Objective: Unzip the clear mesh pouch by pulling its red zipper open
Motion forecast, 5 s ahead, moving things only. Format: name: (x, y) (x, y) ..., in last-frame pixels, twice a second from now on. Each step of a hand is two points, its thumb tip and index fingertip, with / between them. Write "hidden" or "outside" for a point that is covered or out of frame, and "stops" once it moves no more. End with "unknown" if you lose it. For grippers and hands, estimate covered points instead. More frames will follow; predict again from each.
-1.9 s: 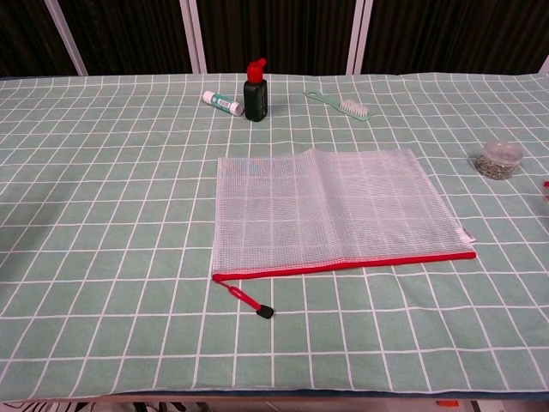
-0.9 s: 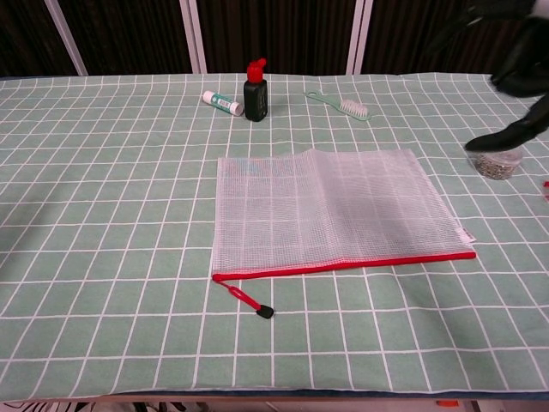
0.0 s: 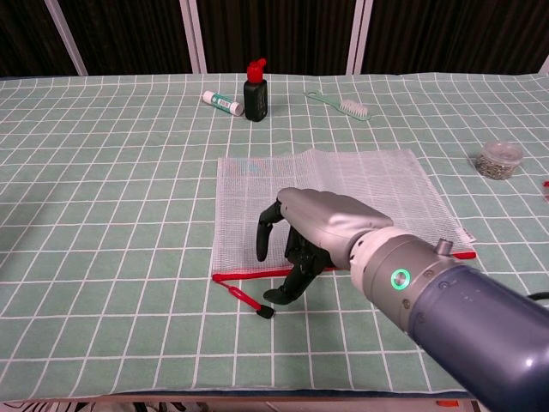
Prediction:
clear mesh pouch with red zipper: (331, 212) (331, 212) (331, 212) (331, 212) (332, 212) (332, 212) (338, 206) (349, 195) (358, 185) stops
left robot hand: outside outside outside outside outside outside outside outside outside (176, 87)/(201, 56) (219, 110)/(234, 90)
right robot hand: (266, 296)/(261, 258) (244, 309)/(244, 277) (244, 310)/(246, 285) (248, 308)/(251, 290) (254, 302)/(256, 293) (258, 290)/(257, 283) (253, 228)/(251, 221) (242, 144)/(239, 138) (237, 93)/(232, 85) (247, 75)/(242, 66) (260, 72)/(254, 62)

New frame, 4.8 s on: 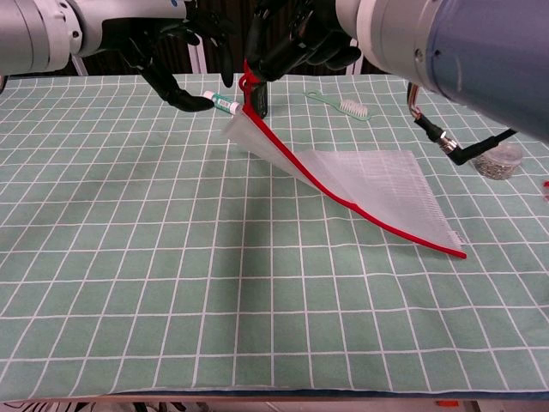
clear mesh pouch with red zipper: (359, 182) (359, 183) (359, 184) (358, 181) (345, 159) (321, 115) (309, 84) (300, 73) (305, 70) (295, 72) (285, 206)
left robot hand: (211, 105)/(228, 84) (231, 118)/(242, 100) (245, 120)/(251, 105) (252, 113)/(256, 100) (263, 77)/(266, 65) (282, 22)/(283, 10) outside outside outside outside (69, 41)/(60, 0)
right robot hand: (256, 71)/(250, 62) (264, 73)/(258, 63) (274, 75)/(269, 65) (282, 76)/(277, 66) (302, 79)/(298, 70) (337, 93)/(336, 82) (369, 97)/(367, 84) (450, 76)/(449, 63) (526, 39)/(529, 26) (546, 33)/(547, 19) outside

